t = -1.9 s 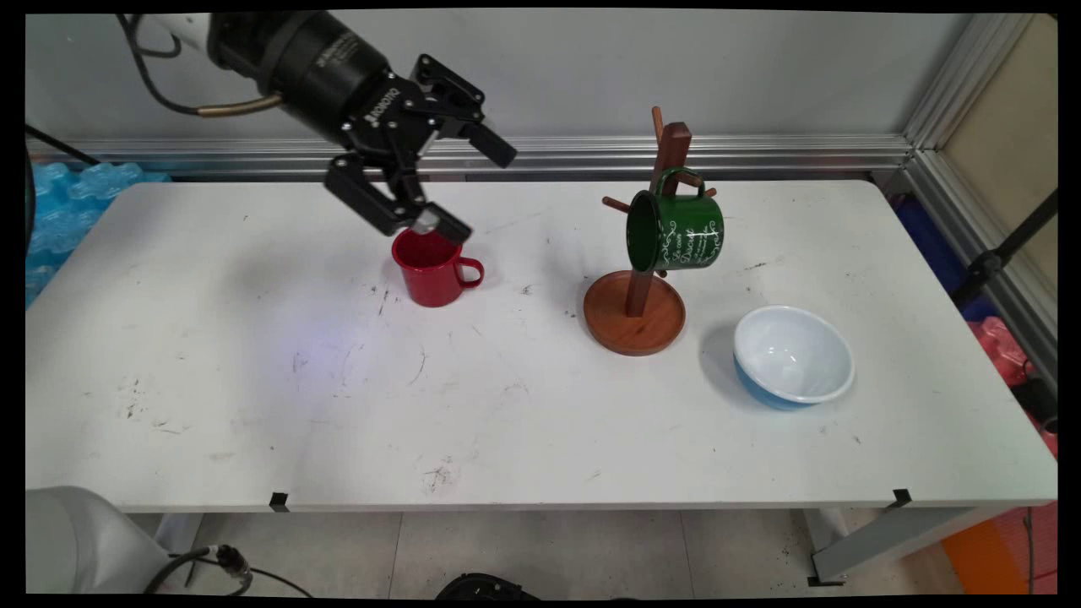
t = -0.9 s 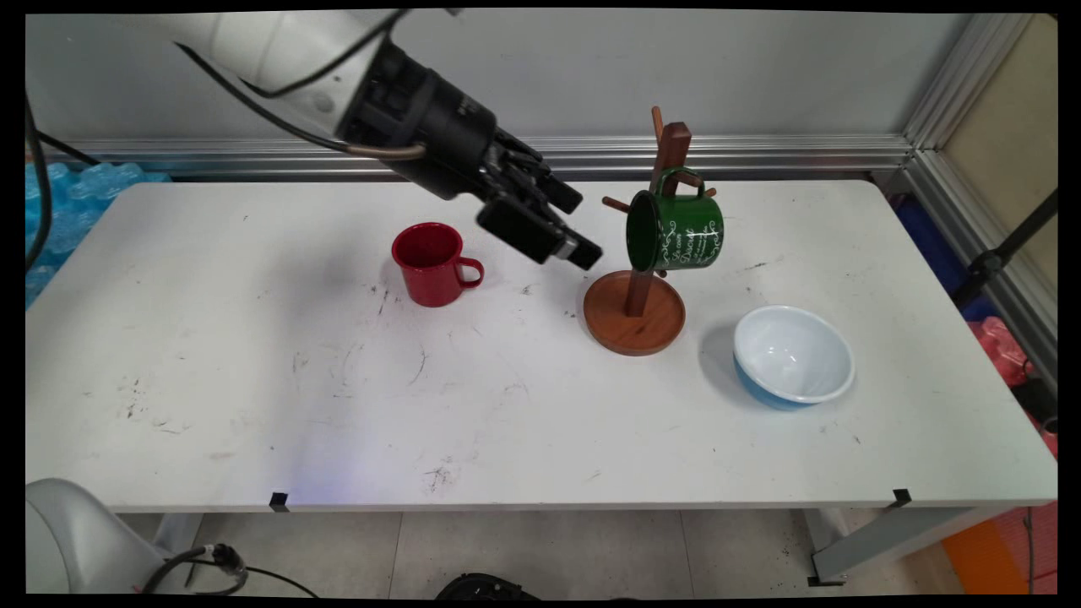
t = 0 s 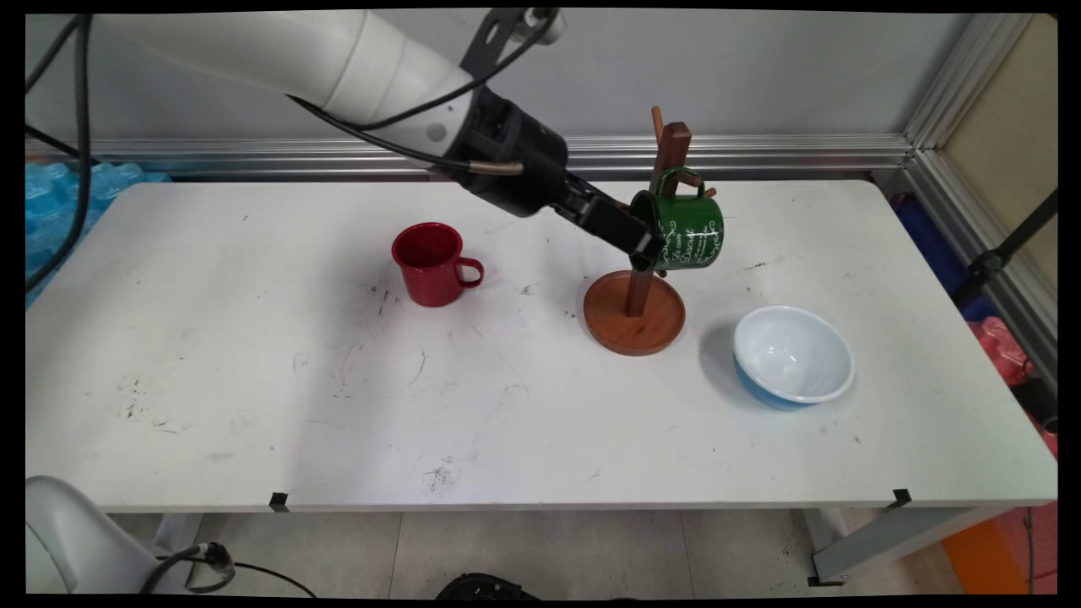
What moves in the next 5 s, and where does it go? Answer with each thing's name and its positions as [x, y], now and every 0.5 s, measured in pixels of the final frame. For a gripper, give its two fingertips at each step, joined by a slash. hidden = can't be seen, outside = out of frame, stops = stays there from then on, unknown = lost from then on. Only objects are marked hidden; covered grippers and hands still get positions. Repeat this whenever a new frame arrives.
green mug with white lettering: [676, 226] [676, 226] [676, 226] [676, 226] [678, 224] [687, 214] [706, 205] [719, 210] [682, 221] [644, 232] [540, 255]
black two-finger gripper: [655, 255]/[625, 211] [691, 252]/[658, 210] [711, 252]/[676, 209] [707, 245]/[681, 212] [702, 238]/[683, 212] [710, 228]/[692, 203] [731, 223]/[710, 196] [745, 233]/[721, 202] [701, 250]/[684, 214] [658, 267]/[648, 226] [539, 291]/[543, 250]

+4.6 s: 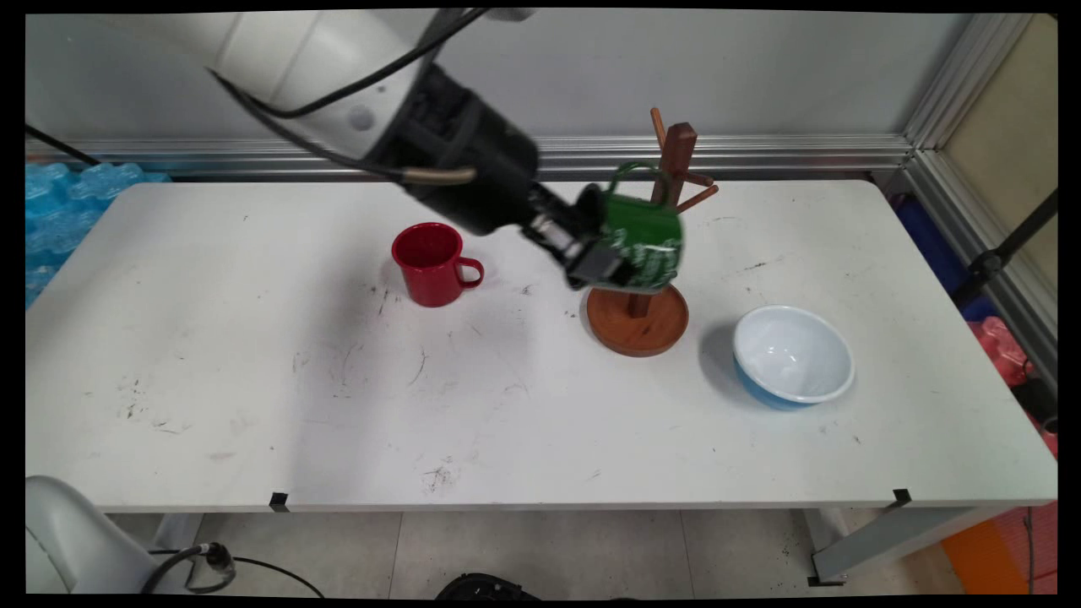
green mug with white lettering: [625, 238] [519, 259] [452, 279] [413, 304] [388, 324] [365, 342] [347, 359] [350, 367] stops
black two-finger gripper: [637, 275]/[630, 233] [514, 295]/[522, 254] [438, 313]/[456, 273] [400, 338]/[419, 299] [380, 357]/[395, 317] [364, 375]/[374, 332] [351, 391]/[356, 347] [357, 397]/[357, 353] [362, 397]/[357, 353] [365, 398]/[358, 354] [366, 408]/[358, 354]

